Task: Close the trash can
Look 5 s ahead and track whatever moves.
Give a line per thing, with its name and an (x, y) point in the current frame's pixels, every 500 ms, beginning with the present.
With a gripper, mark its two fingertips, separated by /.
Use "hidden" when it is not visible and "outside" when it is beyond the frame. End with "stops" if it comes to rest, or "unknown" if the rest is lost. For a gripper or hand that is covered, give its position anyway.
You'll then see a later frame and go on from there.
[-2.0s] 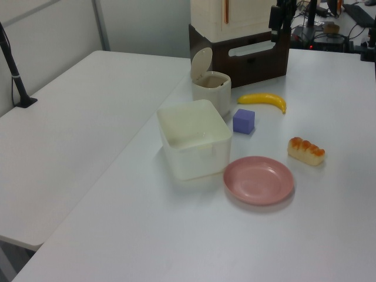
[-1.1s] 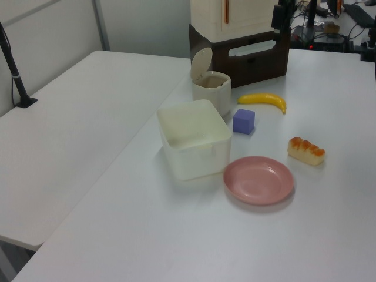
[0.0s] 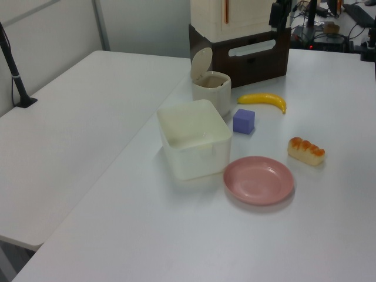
gripper: (281, 30)/(273, 39) (277, 29)/(269, 39) (269, 32)/(261, 40) (246, 44)/(246, 44) (225, 41)/(224, 41) (212, 38)/(212, 38) (203, 40)/(203, 40) (203, 44)/(203, 44) (204, 49)/(204, 49) (202, 55)/(202, 55) (206, 57)/(206, 57)

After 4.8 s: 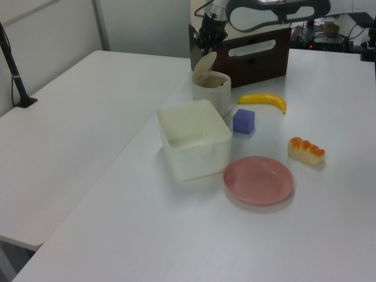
small white lidded trash can: (211, 87) (211, 89) (211, 92) stops
gripper: (204, 55)/(203, 55) (210, 60)/(210, 60) (214, 65)/(214, 65) (218, 72)/(218, 72) (220, 76)/(220, 76) (221, 79)/(221, 79) (221, 81)/(221, 81) (221, 80)/(221, 81) (217, 63)/(217, 63) (227, 54)/(226, 54) (258, 41)/(255, 43)

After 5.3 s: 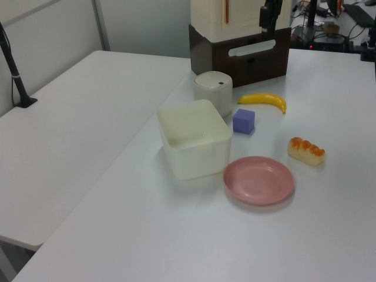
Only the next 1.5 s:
gripper: (270, 32)/(264, 39) (278, 29)/(270, 39) (281, 29)/(273, 37) (284, 30)/(275, 38)

